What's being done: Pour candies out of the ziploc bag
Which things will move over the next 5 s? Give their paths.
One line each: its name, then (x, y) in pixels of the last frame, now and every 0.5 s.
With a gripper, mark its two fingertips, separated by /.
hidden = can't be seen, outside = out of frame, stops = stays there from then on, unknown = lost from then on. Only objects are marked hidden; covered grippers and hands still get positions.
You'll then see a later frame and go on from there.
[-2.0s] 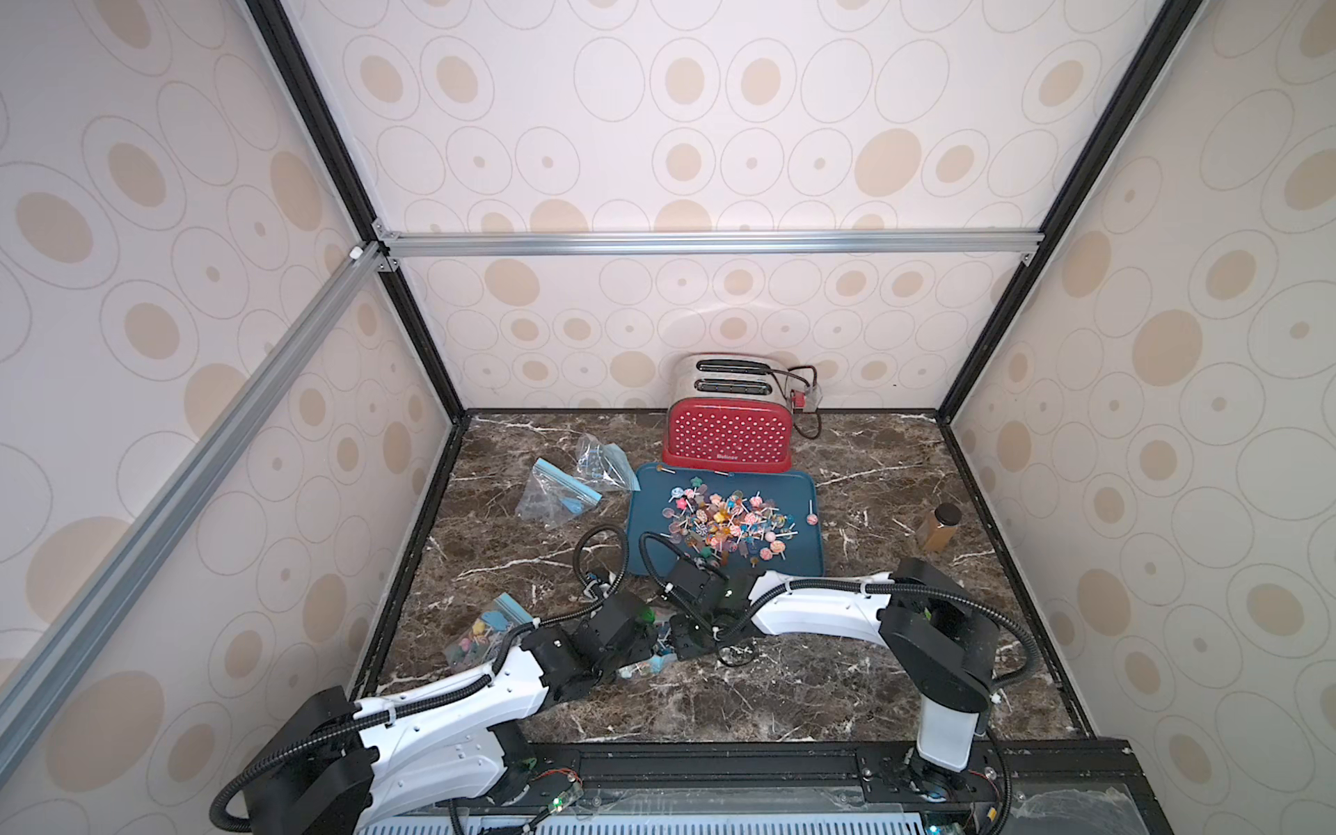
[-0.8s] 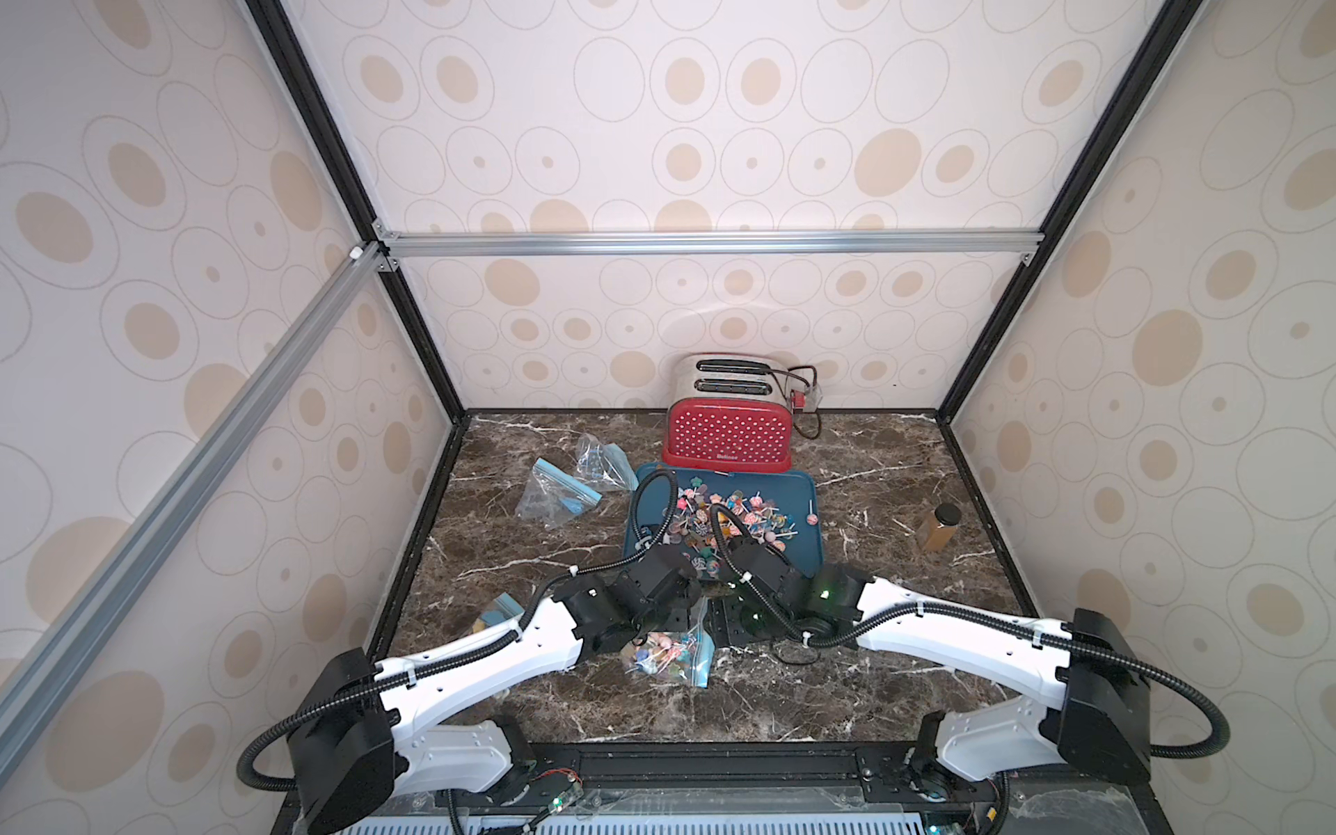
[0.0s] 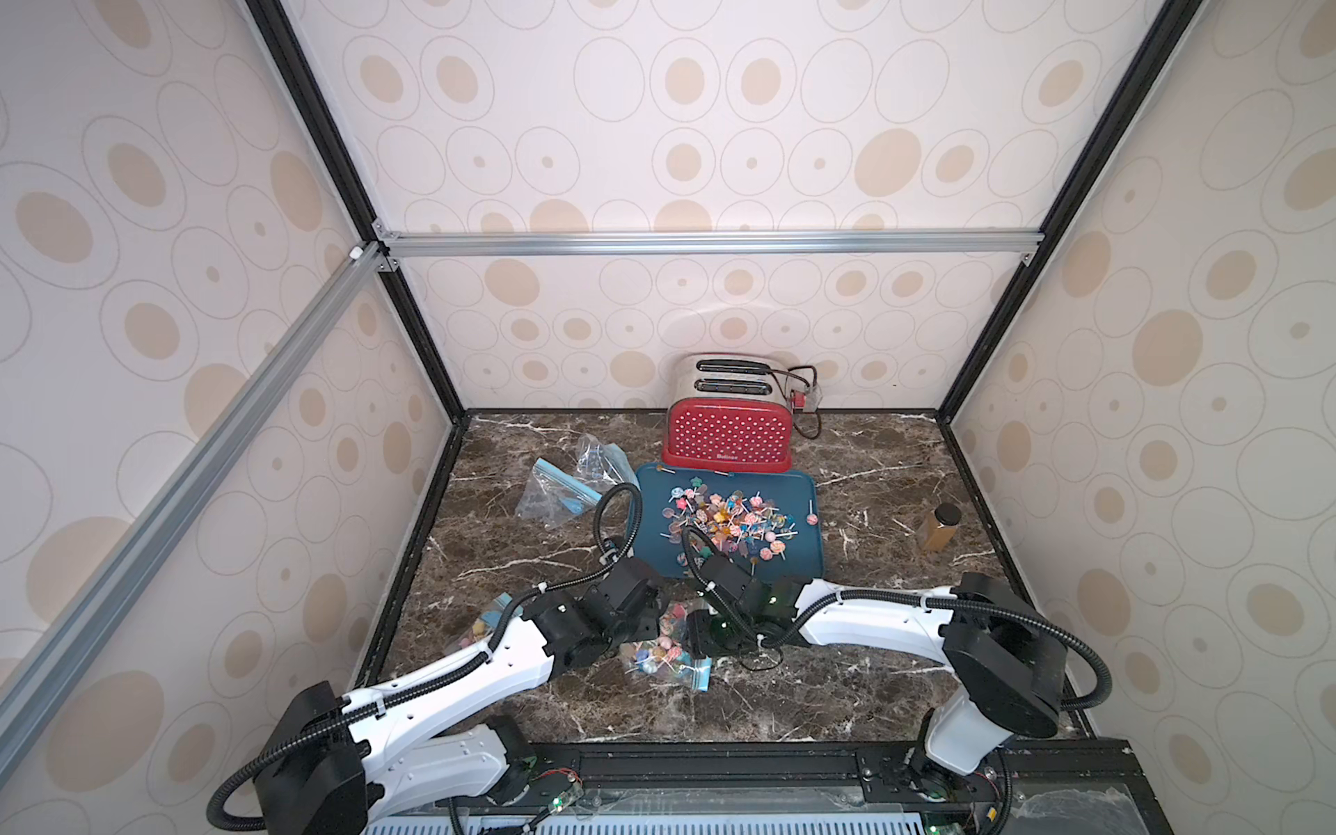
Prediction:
ziploc bag of mixed candies: (668, 651) (666, 641) (667, 638) (668, 637) (668, 637) (668, 636) (668, 635) (670, 627) (673, 578) (674, 518) (673, 512)
left gripper: (651, 635)/(660, 622) (635, 637)/(643, 622) (642, 635)/(647, 618) (651, 635)/(653, 616) (655, 635)/(658, 616) (643, 637)/(645, 619) (637, 637)/(641, 622) (638, 630)/(641, 617) (645, 577)/(647, 565) (656, 507)/(658, 495) (666, 486)/(668, 476)
right gripper: (697, 655)/(691, 643) (695, 651)/(689, 639) (691, 641)/(684, 631) (689, 637)/(683, 626) (689, 637)/(683, 626) (688, 637)/(682, 626) (687, 637)/(681, 626) (681, 622)/(675, 612) (682, 569)/(675, 559) (689, 510)/(683, 499) (690, 509)/(684, 498)

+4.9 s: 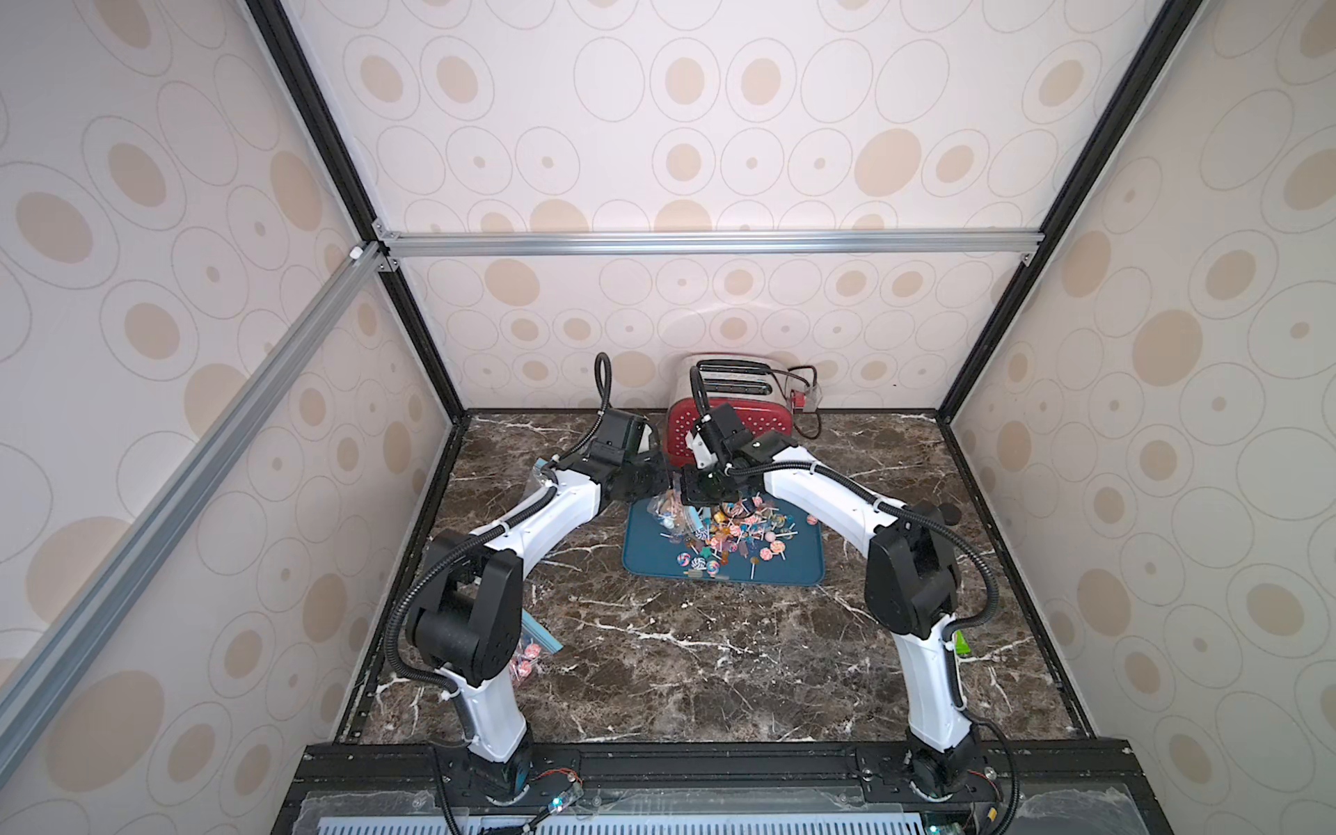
ziploc bag of mixed candies: (674, 514) (668, 507) (668, 503) (627, 514) (526, 545) (522, 547) (514, 551) (506, 556) stops
ziploc bag of pink candies: (501, 645) (501, 645) (501, 645) (501, 645) (501, 645) (501, 645) (503, 645) (504, 645) (524, 638) (555, 626) (578, 628)
left gripper: (664, 488)/(666, 478) (672, 478)/(678, 470) (667, 476)/(675, 469) (624, 491)/(633, 485) (524, 528)/(534, 522) (524, 530)/(543, 518) (512, 569)/(528, 559) (500, 609)/(513, 601) (516, 620)/(529, 614) (550, 613)/(565, 609) (576, 612)/(591, 607)
right gripper: (689, 505)/(683, 495) (695, 522)/(691, 509) (715, 531)/(711, 516) (727, 542)/(722, 525) (729, 555)/(722, 539) (722, 570)/(716, 553) (737, 587)/(728, 571) (752, 605)/(740, 588) (763, 614)/(750, 596) (771, 617)/(758, 599) (772, 610)/(760, 591)

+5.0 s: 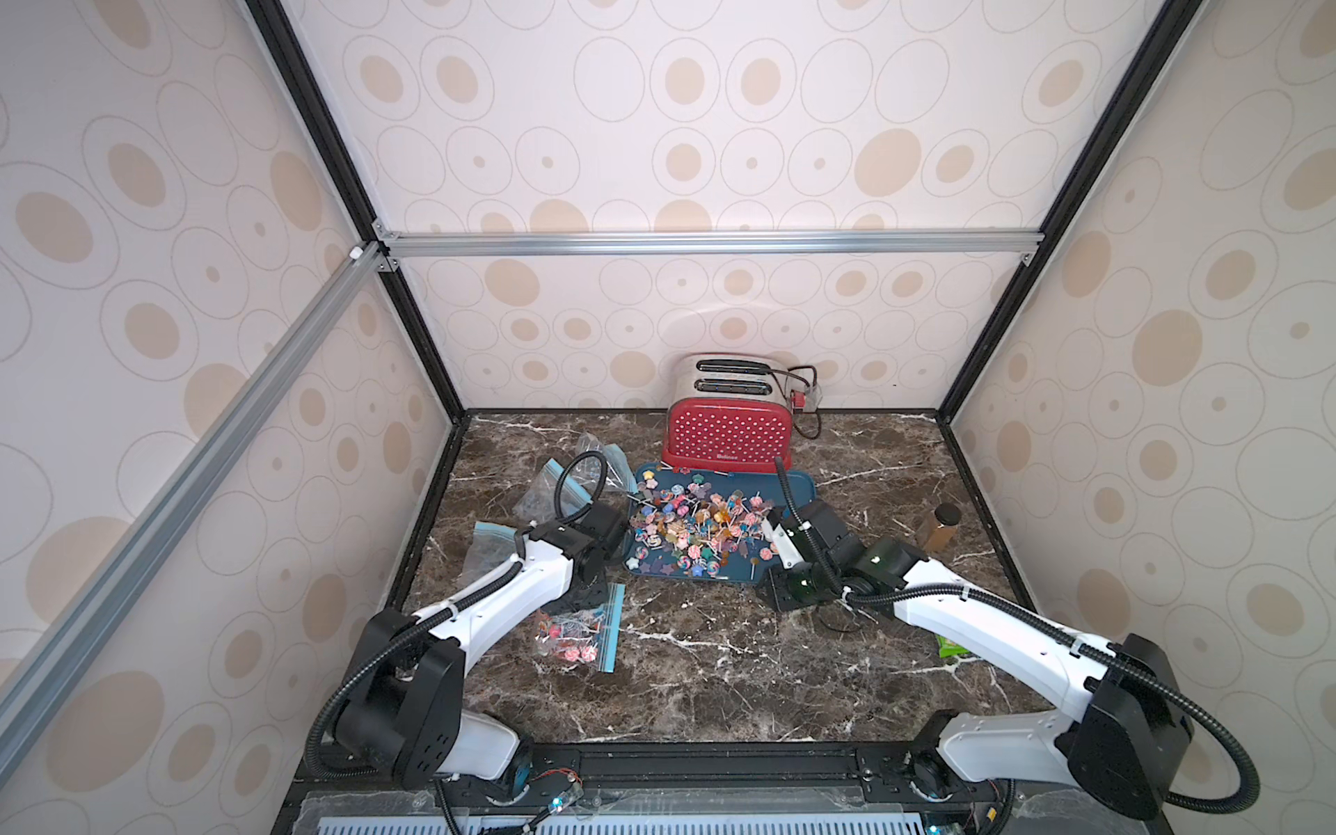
ziploc bag of pink candies: (578, 628) (578, 630) (578, 630) (578, 630) (578, 630) (578, 631) (575, 635) (564, 643) (576, 644) (610, 650) (622, 651)
left gripper: (576, 612)/(591, 607) (607, 610)/(630, 603) (618, 639)/(641, 639) (616, 639)/(639, 639) (613, 636)/(633, 636) (608, 635)/(626, 635) (603, 636)/(617, 636) (593, 643)/(606, 643) (604, 642)/(617, 642) (632, 639)/(645, 639) (644, 640)/(656, 640)
right gripper: (772, 610)/(760, 591) (787, 605)/(777, 587) (802, 603)/(789, 584) (799, 605)/(787, 587) (798, 605)/(786, 587) (797, 605)/(785, 587) (797, 606)/(784, 587) (795, 608)/(782, 589) (791, 610)/(779, 591) (768, 622)/(756, 604) (748, 625)/(736, 609)

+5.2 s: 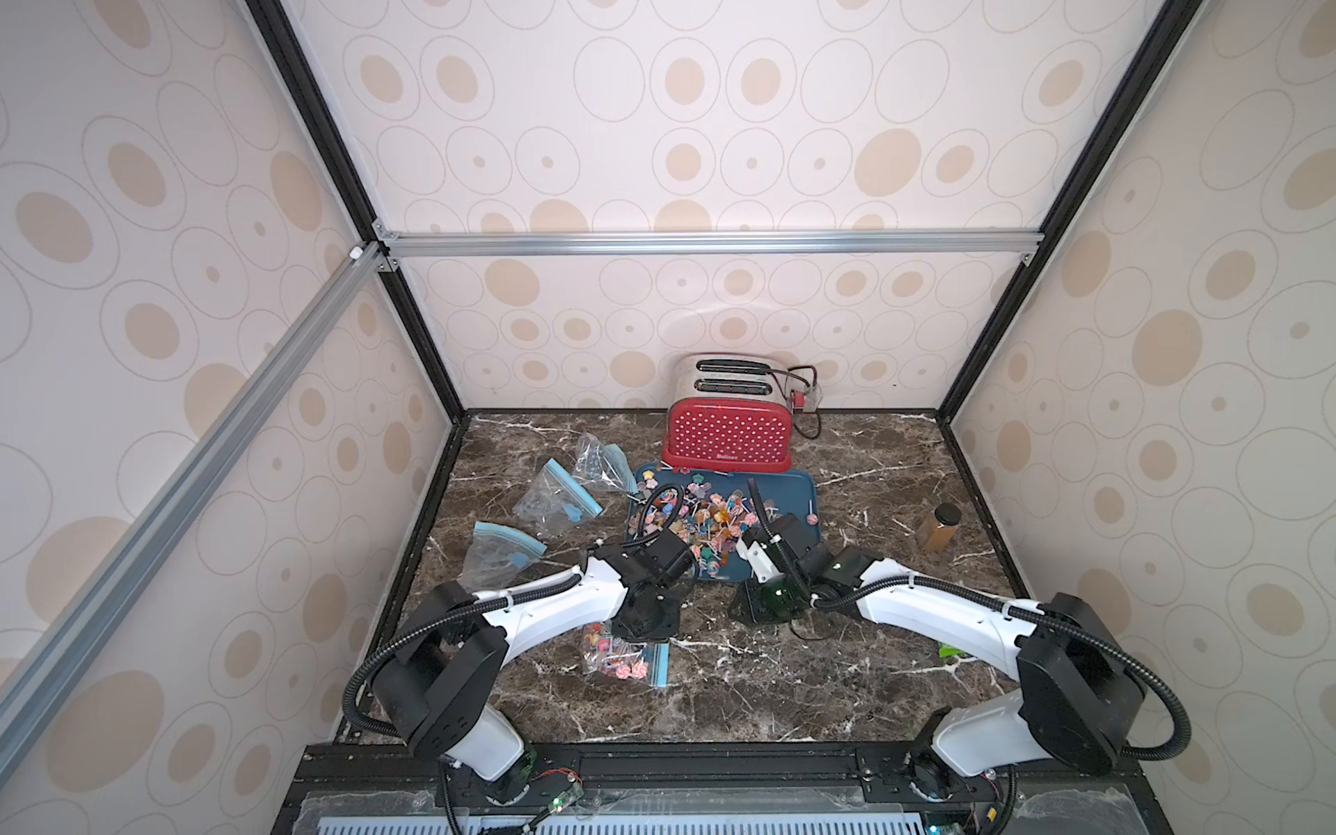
right gripper: (743, 622)/(731, 607) (743, 622)/(731, 607) (751, 622)/(739, 605) (754, 622)/(741, 605) (754, 622)/(741, 605) (754, 622)/(741, 605) (749, 622)/(736, 607) (724, 623)/(713, 609) (704, 625)/(695, 612) (696, 627)/(688, 615) (690, 628)/(682, 616)

